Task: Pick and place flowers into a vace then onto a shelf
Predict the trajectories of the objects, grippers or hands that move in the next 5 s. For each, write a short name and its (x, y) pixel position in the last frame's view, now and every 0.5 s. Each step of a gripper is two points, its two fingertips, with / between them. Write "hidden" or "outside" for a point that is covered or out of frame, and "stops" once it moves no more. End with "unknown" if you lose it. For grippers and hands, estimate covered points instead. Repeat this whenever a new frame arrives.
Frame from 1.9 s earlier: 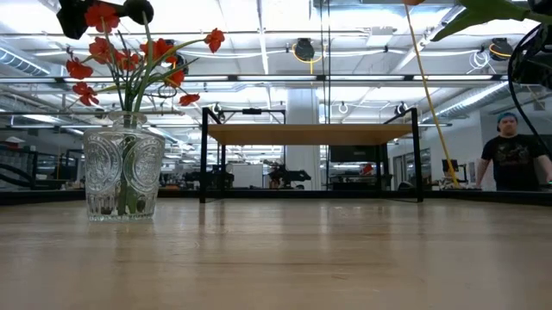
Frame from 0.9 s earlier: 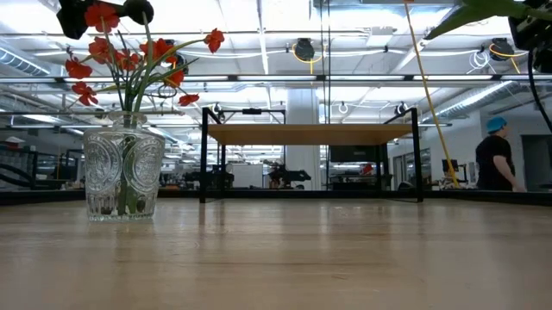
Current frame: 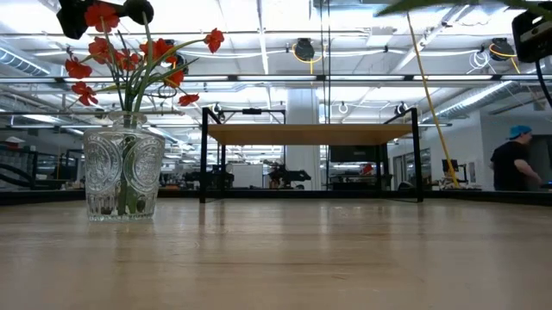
bouquet of tulips and pink flowers: (479, 0) hidden (492, 0) (516, 3) (532, 4) (535, 4) stops
robot's right gripper: outside (545, 33)/(545, 33) (540, 39)/(531, 45) outside/(520, 50) outside/(509, 50) outside/(508, 35) outside/(508, 24) outside/(505, 41) outside/(525, 54) outside/(543, 57) outside

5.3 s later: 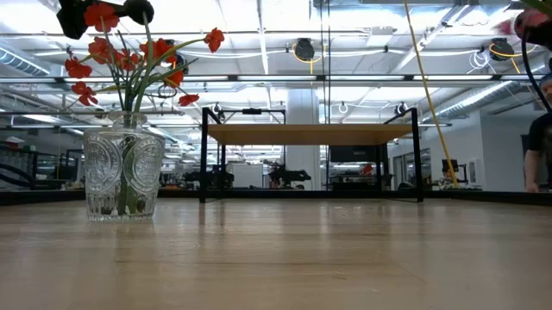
bouquet of tulips and pink flowers: (536, 3) (522, 4) stops

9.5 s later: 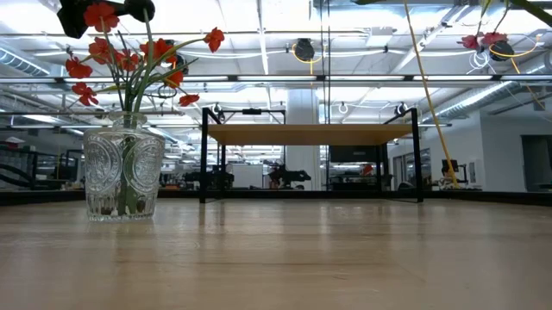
bouquet of tulips and pink flowers: (522, 5) (518, 8) (514, 10) (512, 14) (511, 17) (511, 17) (511, 17) (511, 18) (511, 19) stops

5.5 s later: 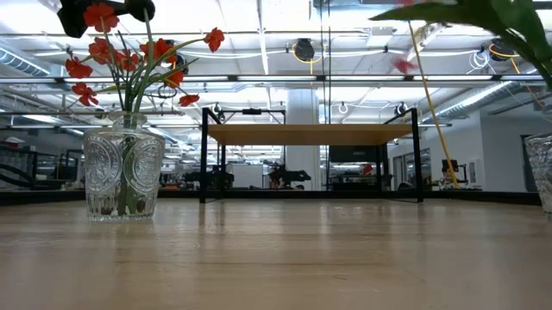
bouquet of tulips and pink flowers: (507, 26) (509, 24) (509, 32) (509, 41) (507, 51) (501, 59) (495, 61) (490, 63) (483, 58) (476, 42) (456, 30)
diamond-patterned glass vase: (548, 167) (549, 167) (548, 168) (547, 168) (545, 167) (542, 166) (534, 164) (528, 162) (519, 158) (508, 150) (485, 133)
robot's right gripper: outside outside outside (528, 193)/outside (510, 190)/outside (487, 194)/outside (469, 185)/(531, 194) (465, 179)/(523, 193) (460, 178)/(511, 191) (447, 173)/(493, 185) (434, 159)/(479, 172)

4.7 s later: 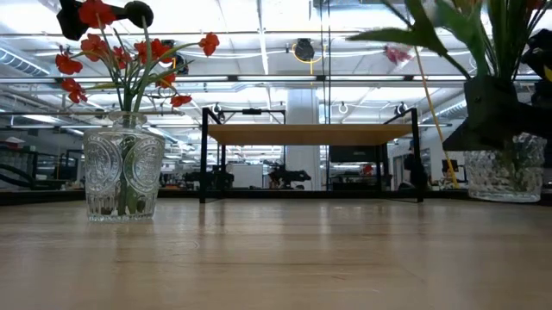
bouquet of tulips and pink flowers: (473, 36) (444, 26) (416, 11) (410, 3) (401, 4) (362, 22) (359, 29) (356, 37) (353, 42) stops
diamond-patterned glass vase: (504, 146) (473, 124) (436, 97) (419, 76) (413, 74) (376, 88) (372, 94) (367, 100) (365, 103) stops
robot's right gripper: (443, 166)/(488, 176) (425, 149)/(469, 162) (391, 113)/(430, 124) (384, 85)/(417, 97) (386, 82)/(420, 91) (354, 95)/(384, 101) (349, 104)/(376, 111) (345, 115)/(372, 123) stops

